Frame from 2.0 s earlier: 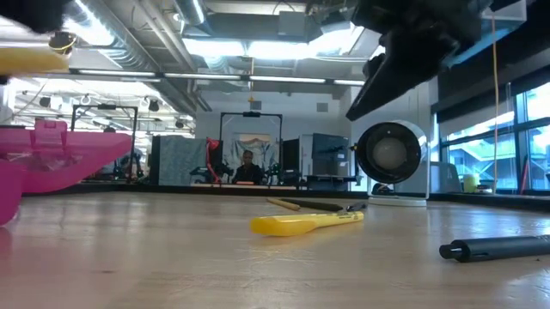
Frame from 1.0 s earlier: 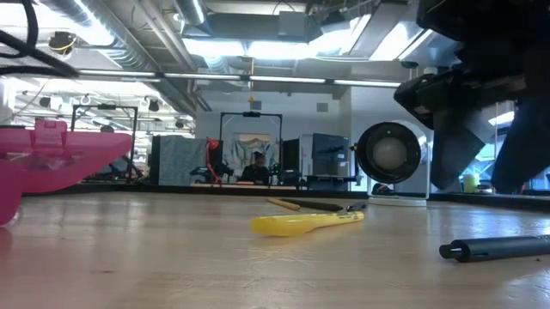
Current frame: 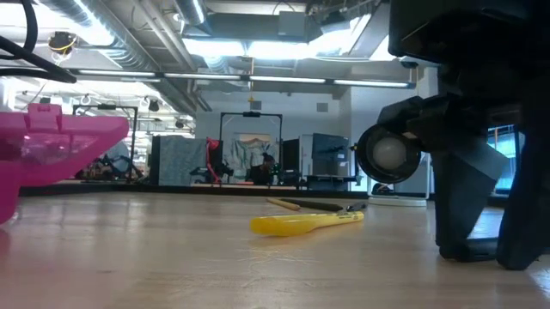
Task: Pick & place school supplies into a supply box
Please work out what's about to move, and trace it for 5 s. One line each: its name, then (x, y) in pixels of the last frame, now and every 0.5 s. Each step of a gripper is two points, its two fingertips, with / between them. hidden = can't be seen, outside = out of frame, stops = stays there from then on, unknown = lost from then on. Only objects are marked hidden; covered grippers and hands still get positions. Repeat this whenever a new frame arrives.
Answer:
robot's left gripper: outside outside outside outside outside outside outside outside (176, 11)/(172, 9) outside outside
robot's right gripper: (499, 260)/(446, 244) (476, 255)/(467, 252) (418, 155)/(408, 156) outside outside outside outside outside outside outside/(279, 19) (281, 49)/(274, 66)

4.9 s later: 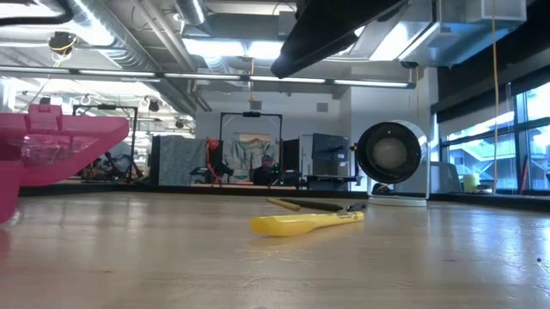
yellow highlighter: (307, 222) (307, 222) (307, 222) (308, 222) (324, 224) (341, 130) (356, 12) hidden hidden hidden hidden
robot's left gripper: outside outside outside outside outside (26, 118)/outside outside outside outside outside outside
robot's right gripper: (282, 44)/(275, 61) (287, 83)/(276, 91) (282, 158)/(270, 153) (294, 222)/(279, 215) (290, 224)/(283, 221) (279, 179)/(275, 179) outside outside outside outside outside

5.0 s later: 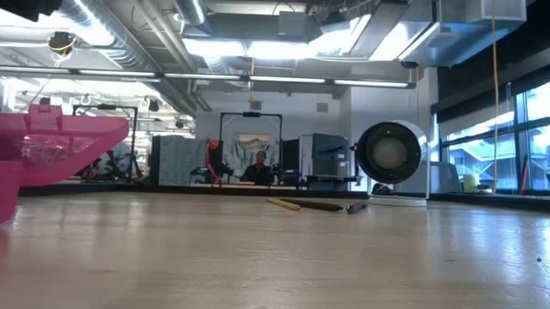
yellow highlighter: hidden (211, 4) (156, 45) (58, 64) hidden hidden hidden hidden hidden hidden hidden
robot's left gripper: outside outside (169, 59)/(165, 56) (6, 99)/outside outside outside outside outside outside outside outside
robot's right gripper: outside outside (335, 77)/(337, 85) (345, 138)/(366, 136) (338, 152)/(360, 150) (325, 142)/(350, 141) (354, 176)/(379, 174) (352, 188)/(378, 187) (347, 191)/(373, 192) (349, 201)/(369, 201) (353, 206)/(367, 205)

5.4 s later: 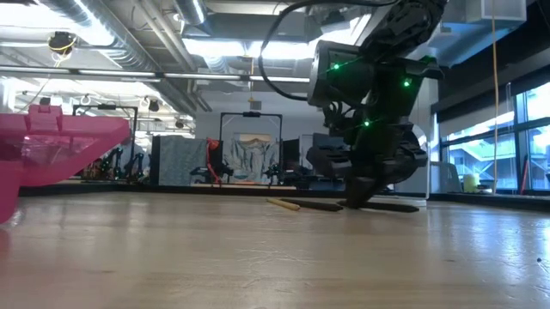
black pen with clip: (378, 206) hidden hidden hidden hidden hidden hidden hidden (93, 15) (48, 10) hidden
robot's left gripper: outside outside (180, 17)/outside outside outside outside outside outside (150, 65)/(146, 61) outside outside
robot's right gripper: (359, 209)/(363, 208) (349, 191)/(353, 190) (288, 42)/(291, 45) outside outside outside outside outside outside (310, 35)/(322, 56) (302, 65)/(318, 82)

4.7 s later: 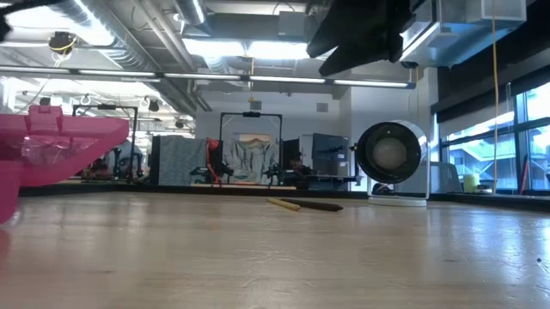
black pen: (312, 205) (312, 205) (312, 205) (312, 205) (312, 205) (314, 205) (312, 204) (320, 162) hidden hidden hidden
yellow pencil: (284, 203) (284, 203) (284, 203) (284, 203) (284, 203) (284, 203) (252, 204) (192, 206) (119, 209) hidden hidden
robot's left gripper: outside outside outside outside outside outside outside (19, 36)/outside outside outside outside
robot's right gripper: (307, 44)/(320, 63) (301, 89)/(318, 101) (294, 136)/(314, 139) (303, 191)/(323, 191) (315, 203)/(328, 202) (319, 204)/(329, 203) (326, 204)/(328, 204) (328, 161)/(330, 162) outside outside outside

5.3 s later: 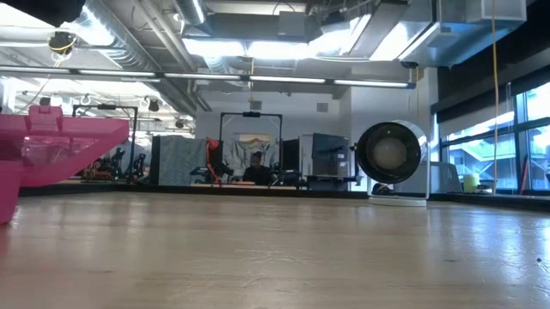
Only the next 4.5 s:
robot's right gripper: outside outside outside/(304, 14) (320, 29)/(326, 50) (305, 48)/(316, 63) (297, 80)/(310, 90) (296, 91)/(309, 99) (264, 41)/(271, 59) outside/(213, 13) outside

